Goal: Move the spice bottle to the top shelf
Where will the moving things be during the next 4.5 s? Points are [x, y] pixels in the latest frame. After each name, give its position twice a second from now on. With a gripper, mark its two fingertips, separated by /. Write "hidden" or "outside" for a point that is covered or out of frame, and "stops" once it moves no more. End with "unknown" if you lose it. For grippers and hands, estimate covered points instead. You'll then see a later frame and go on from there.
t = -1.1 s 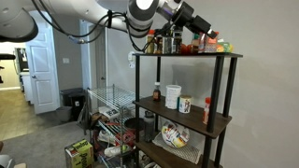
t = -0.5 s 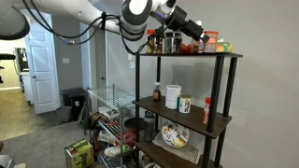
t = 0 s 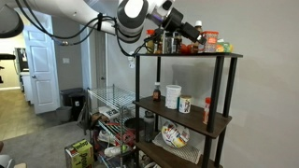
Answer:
gripper: [204, 42]/[197, 41] [201, 45]/[197, 44] [197, 46]/[196, 46] [197, 45]/[197, 45] [199, 44]/[199, 44] [200, 44]/[200, 44] [203, 46]/[203, 46] [203, 46]/[203, 46] [202, 50]/[202, 49] [191, 66]/[191, 66]

